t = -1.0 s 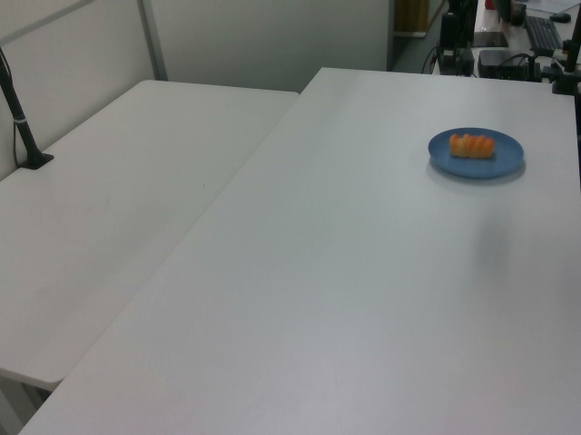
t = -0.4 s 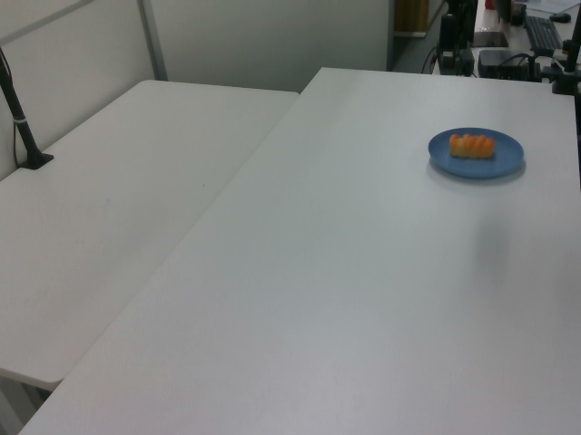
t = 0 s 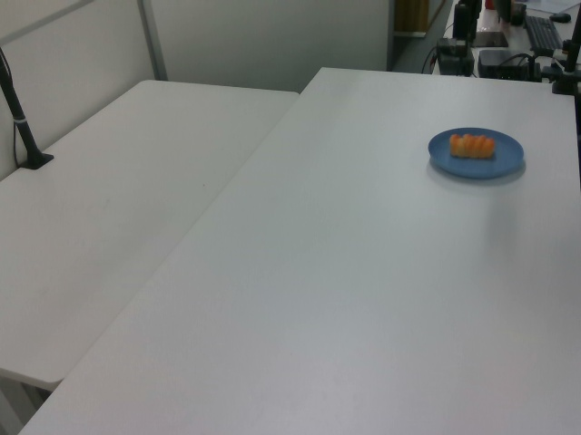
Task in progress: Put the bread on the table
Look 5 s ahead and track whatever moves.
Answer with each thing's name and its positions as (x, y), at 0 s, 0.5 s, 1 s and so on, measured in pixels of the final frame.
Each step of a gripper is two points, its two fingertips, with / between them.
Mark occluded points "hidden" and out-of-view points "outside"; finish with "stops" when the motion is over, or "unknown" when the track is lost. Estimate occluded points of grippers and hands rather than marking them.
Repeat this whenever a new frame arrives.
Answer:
ridged golden bread: (472, 146) (472, 146) (472, 146) (472, 146) (472, 147) (472, 146) (476, 124) (463, 113) (440, 134) (441, 175) (471, 217)
gripper: (470, 40)/(461, 58) (487, 35)/(480, 53) (483, 88)/(478, 108) (483, 119)/(481, 137) (478, 139)/(477, 153) (476, 146)/(476, 149) (483, 130)/(483, 132) (469, 114)/(469, 116) (445, 134)/(445, 137) (445, 174)/(444, 177) (476, 219)/(476, 222)

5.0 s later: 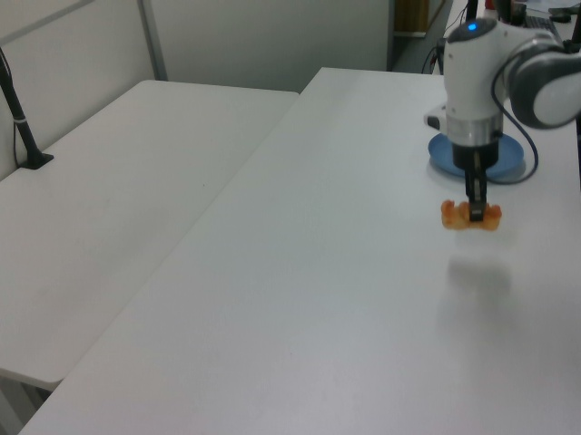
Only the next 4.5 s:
ridged golden bread: (471, 216) (474, 261) (475, 272) (472, 276) (471, 284) (472, 277) stops
gripper: (476, 216)/(476, 220) (479, 263)/(479, 267) (480, 273)/(480, 279) (478, 274)/(478, 282) (477, 284)/(476, 294) (475, 260)/(473, 293) (461, 233)/(456, 264) (439, 153)/(432, 177) (453, 79)/(445, 99) (469, 45)/(458, 63)

